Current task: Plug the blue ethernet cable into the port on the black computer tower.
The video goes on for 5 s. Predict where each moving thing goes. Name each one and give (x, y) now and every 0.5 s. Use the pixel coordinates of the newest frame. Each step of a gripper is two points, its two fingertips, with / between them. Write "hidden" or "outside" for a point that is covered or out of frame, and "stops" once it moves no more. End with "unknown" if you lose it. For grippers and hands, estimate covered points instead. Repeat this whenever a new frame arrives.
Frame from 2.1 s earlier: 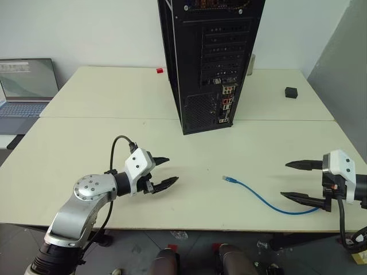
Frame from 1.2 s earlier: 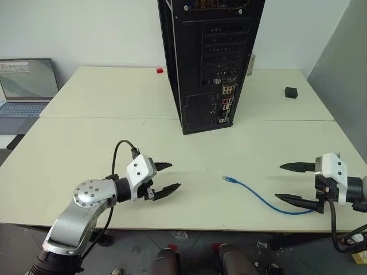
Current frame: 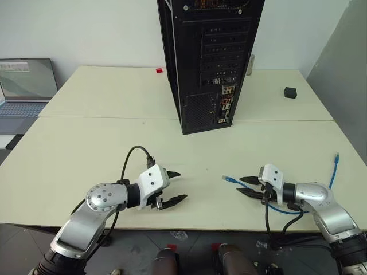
blue ethernet cable: (290, 213) (279, 205) (267, 197) (263, 197) (263, 197) (264, 197) (265, 197) (266, 198) (266, 194) stops
left gripper: (181, 174)/(188, 195) (188, 172)/(193, 193) (194, 172)/(199, 190) (196, 178)/(200, 187) (196, 177)/(200, 185) (197, 171)/(200, 183) (199, 174)/(200, 181) (201, 175)/(201, 180) (200, 171)/(200, 176) (200, 167)/(200, 172) (200, 165)/(199, 170)
right gripper: (239, 179)/(236, 188) (225, 179)/(224, 184) (211, 178)/(211, 181) (208, 177)/(208, 180) (209, 177)/(209, 180) (210, 176)/(210, 180) (211, 176)/(211, 181) (212, 175)/(211, 184) (210, 170)/(208, 180) (208, 164)/(204, 176) (206, 164)/(203, 173)

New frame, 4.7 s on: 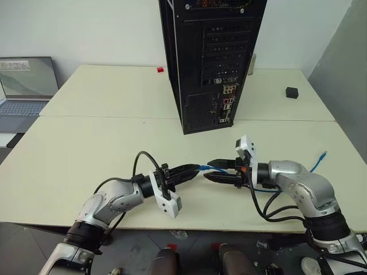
blue ethernet cable: (265, 191) (265, 192) (265, 195) (269, 187) (269, 176) (266, 168) (264, 168) (263, 167) stops
left gripper: (200, 166)/(200, 170) (200, 165)/(199, 169) (200, 164)/(199, 172) (194, 144)/(206, 162) (187, 126)/(210, 145) (182, 118)/(211, 130) (180, 116)/(209, 126) (179, 115)/(207, 125) (179, 115)/(207, 126) stops
right gripper: (207, 163)/(203, 175) (205, 165)/(203, 171) (207, 166)/(205, 171) (220, 144)/(218, 148) (230, 121)/(228, 124) (233, 107)/(230, 109) (232, 105)/(229, 107) (231, 105)/(229, 107) (231, 104)/(228, 106) stops

